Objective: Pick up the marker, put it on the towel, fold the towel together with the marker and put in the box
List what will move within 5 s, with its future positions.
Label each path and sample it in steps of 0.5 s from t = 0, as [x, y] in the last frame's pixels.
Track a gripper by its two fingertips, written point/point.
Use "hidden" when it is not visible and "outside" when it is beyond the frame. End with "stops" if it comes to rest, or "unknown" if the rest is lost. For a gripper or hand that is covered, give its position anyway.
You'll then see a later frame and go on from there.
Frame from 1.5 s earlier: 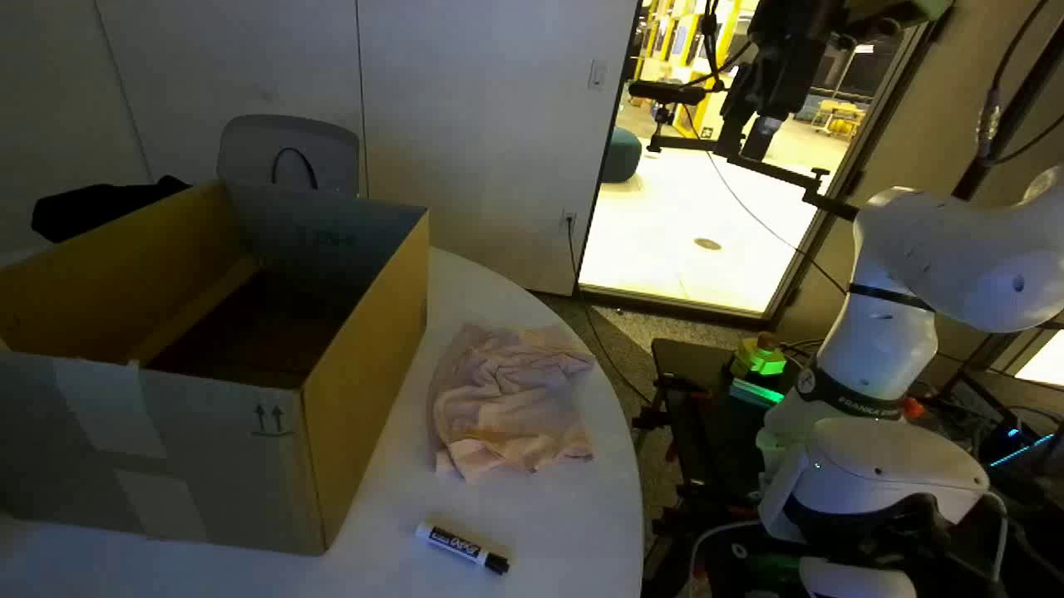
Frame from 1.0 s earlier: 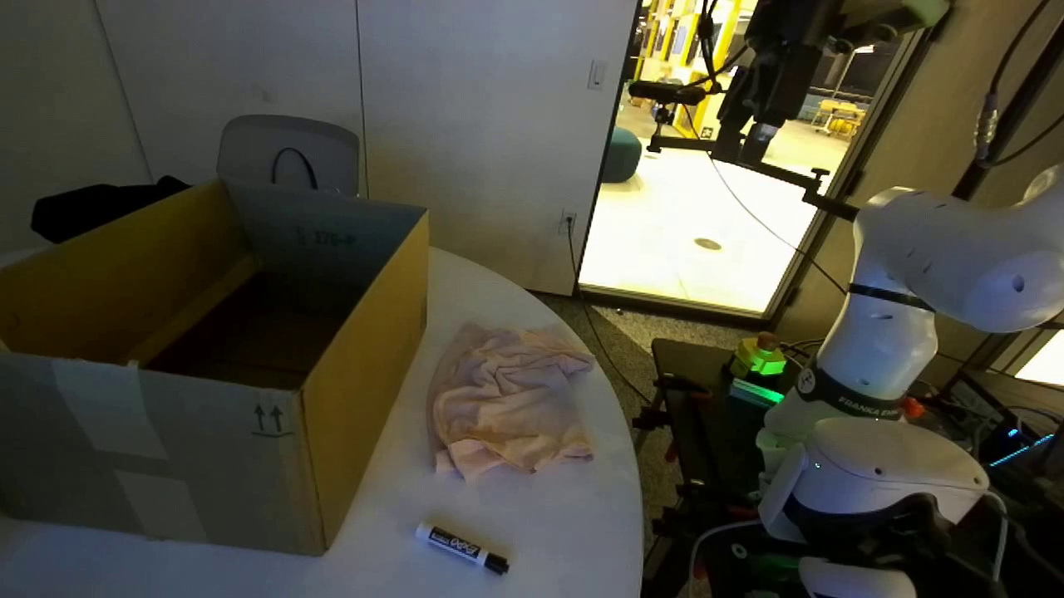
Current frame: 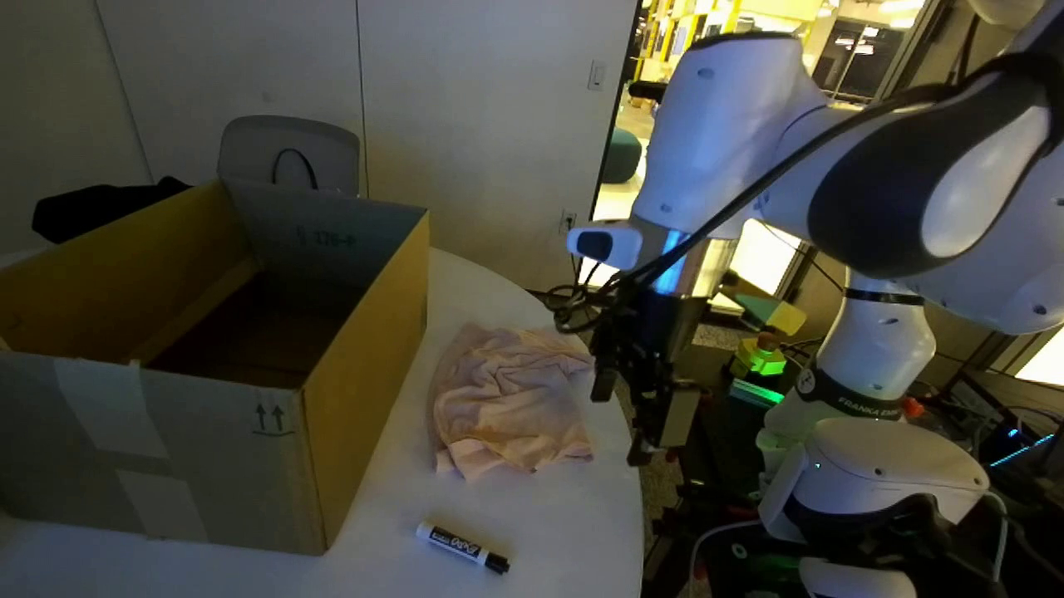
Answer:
black and white marker: [462, 548] [462, 548] [462, 548] [462, 548] [462, 548] [464, 544] [474, 535] [488, 479] [503, 424] [511, 388] [510, 389]
gripper: [598, 399]/[634, 457] [515, 484]/[530, 555] [465, 542]/outside [470, 528]/[464, 596] [485, 518]/[480, 573] [481, 542]/[479, 562] [492, 531]/[491, 546] [499, 421]/[497, 432] [516, 379]/[512, 388] [528, 387]/[520, 402] [522, 363]/[503, 398]

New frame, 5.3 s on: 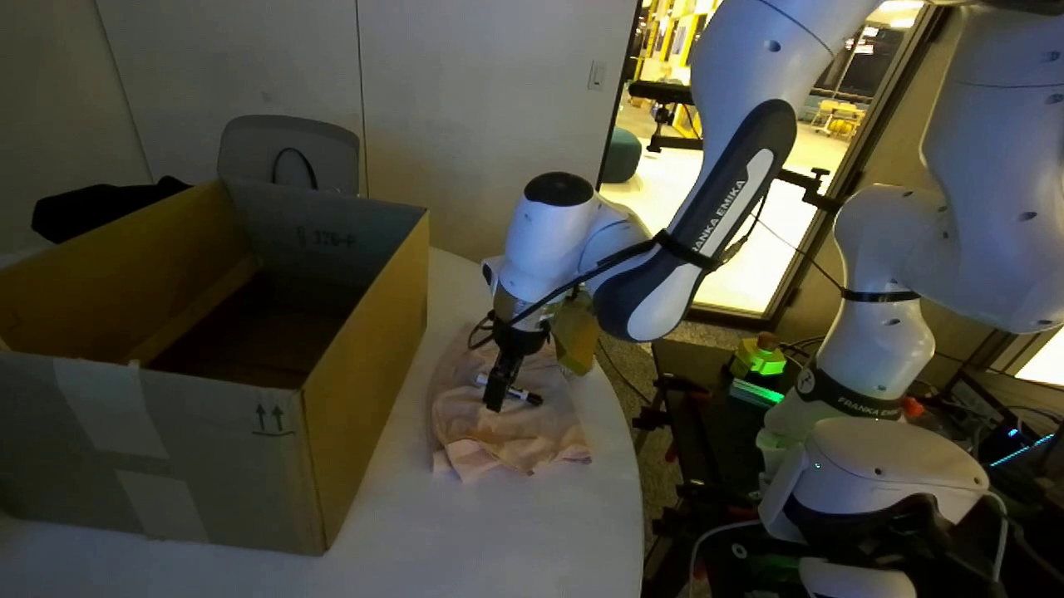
pink towel: [509, 400] [508, 402] [507, 403] [505, 405] [504, 406] [508, 397] [511, 386] [514, 376] stops
gripper: [512, 366]/[494, 406] [511, 428]/[493, 475] [506, 442]/[487, 488] [496, 450]/[481, 484] [491, 458]/[488, 466] [511, 415]/[510, 418] [531, 345]/[530, 347] [547, 338]/[534, 358] [559, 318]/[536, 341] [570, 331]/[547, 349] [576, 344]/[555, 363]

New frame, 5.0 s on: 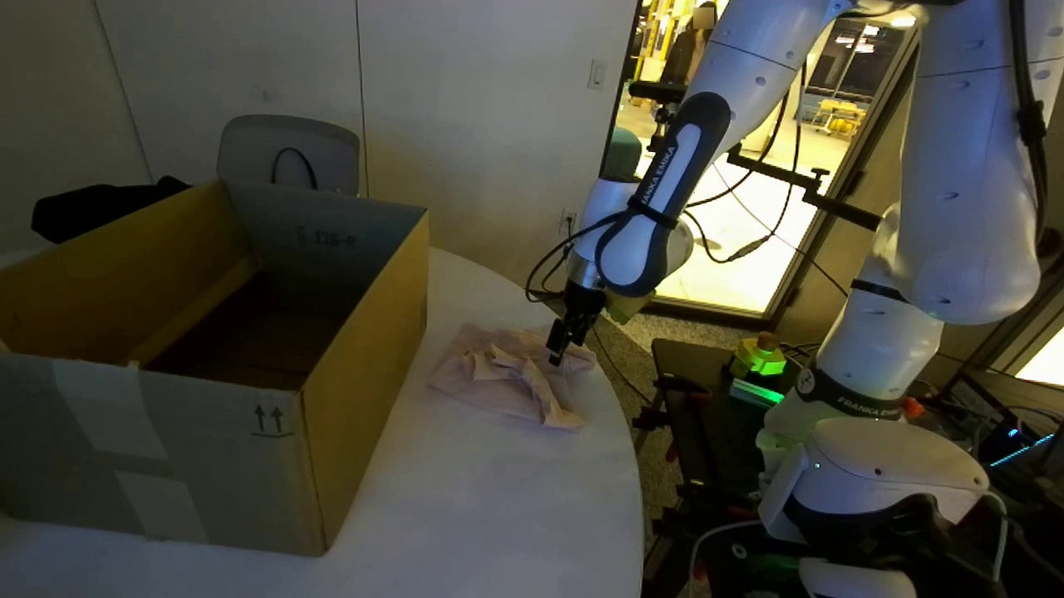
pink towel: [514, 375] [514, 375] [514, 375] [514, 375] [511, 375] [513, 372] [515, 375] [515, 401] [515, 439] [514, 462] [514, 462]
gripper: [576, 344]/[555, 363] [570, 330]/[551, 347] [569, 337]/[552, 357] [561, 346]/[548, 361] [548, 354]/[545, 358] [549, 349]/[547, 352] [543, 342]/[542, 345] [537, 399]/[538, 404] [554, 427]/[559, 445] [538, 413]/[552, 460] [520, 389]/[532, 437]

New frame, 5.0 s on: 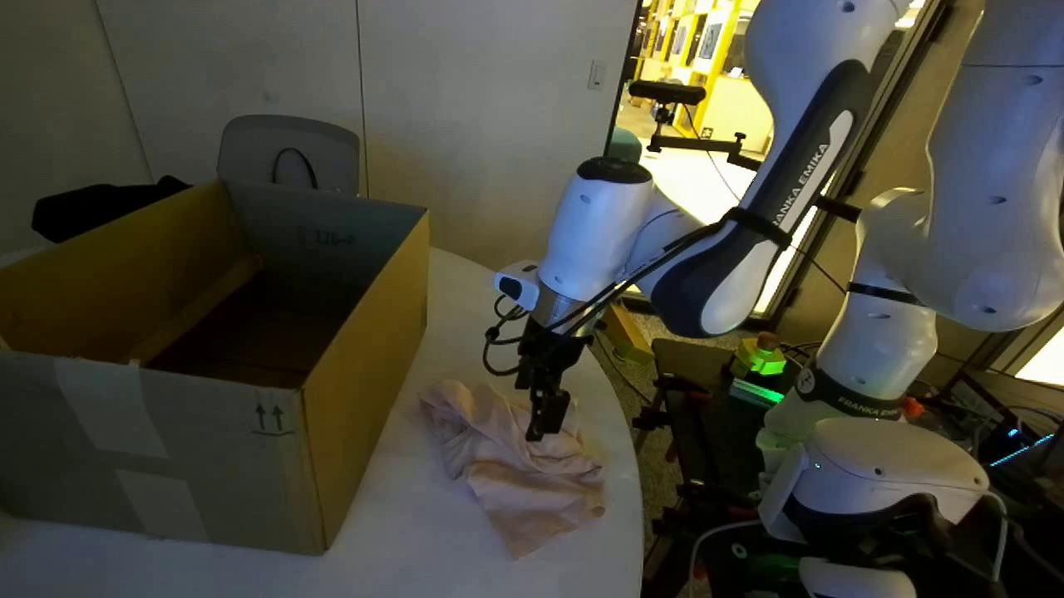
pink towel: [514, 462] [514, 462] [516, 459] [518, 455] [536, 424] [556, 355] [515, 245] [403, 190] [299, 240] [229, 279] hidden
gripper: [520, 389]/[532, 437] [507, 400]/[516, 443] [504, 418]/[511, 458] [507, 427]/[510, 453] [539, 423]/[540, 430] [558, 353]/[558, 353] [516, 235]/[516, 235] [404, 190]/[404, 190] [268, 241]/[268, 241] [244, 293]/[237, 298] [270, 266]/[231, 295]

